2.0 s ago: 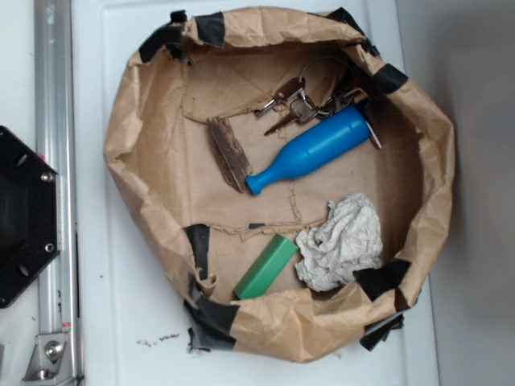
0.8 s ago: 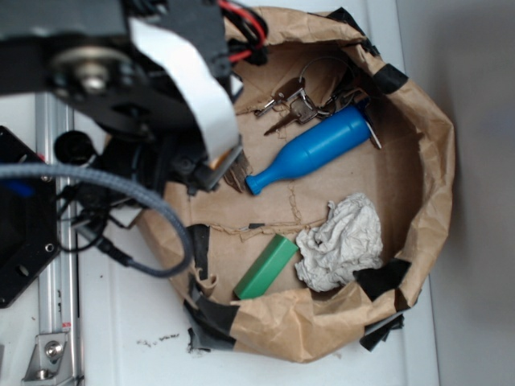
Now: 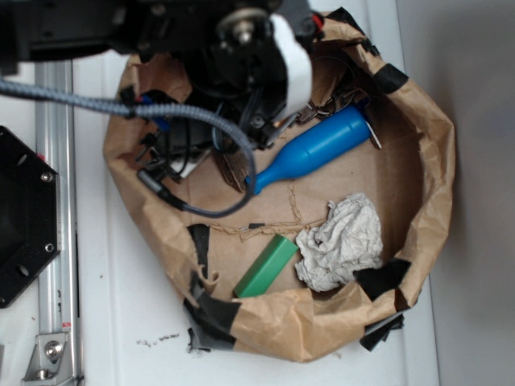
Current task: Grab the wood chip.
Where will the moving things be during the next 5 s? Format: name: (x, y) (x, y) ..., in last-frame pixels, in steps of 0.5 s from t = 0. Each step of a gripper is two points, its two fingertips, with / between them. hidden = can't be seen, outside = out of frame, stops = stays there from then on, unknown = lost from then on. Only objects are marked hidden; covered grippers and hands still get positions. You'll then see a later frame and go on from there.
blue plastic bottle: (313, 148) (313, 148) (313, 148) (313, 148) (313, 148) (321, 150) (324, 155) (324, 160) stops
black robot gripper: (193, 154)/(256, 111) (185, 162)/(249, 124) (179, 169)/(240, 133) (202, 168)/(260, 134) (205, 174)/(262, 138) (217, 180)/(272, 144) (228, 179)/(273, 147) (236, 177)/(271, 151) (229, 179)/(259, 147) (202, 183)/(234, 132) (199, 180)/(229, 125)

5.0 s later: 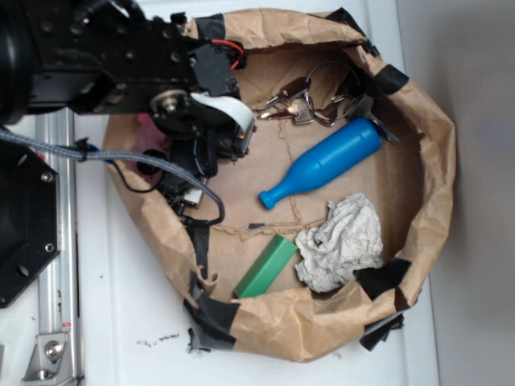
black robot gripper: (199, 180)/(229, 125) (211, 178)/(241, 122) (220, 170)/(248, 119) (225, 157)/(244, 124) (225, 154)/(243, 125) (253, 162)/(278, 121) (282, 170)/(314, 117) (193, 170)/(224, 107) (176, 171)/(203, 98) (192, 168)/(216, 93) (204, 171)/(226, 101)

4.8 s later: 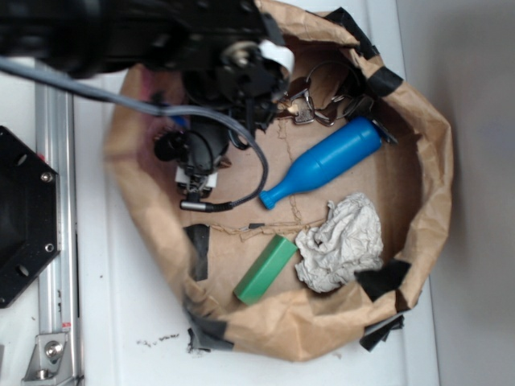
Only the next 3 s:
black robot gripper: (201, 169)/(224, 96) (208, 172)/(228, 107) (209, 167)/(226, 117) (211, 162)/(224, 127) (213, 161)/(226, 129) (216, 162)/(229, 130) (217, 162)/(230, 130)

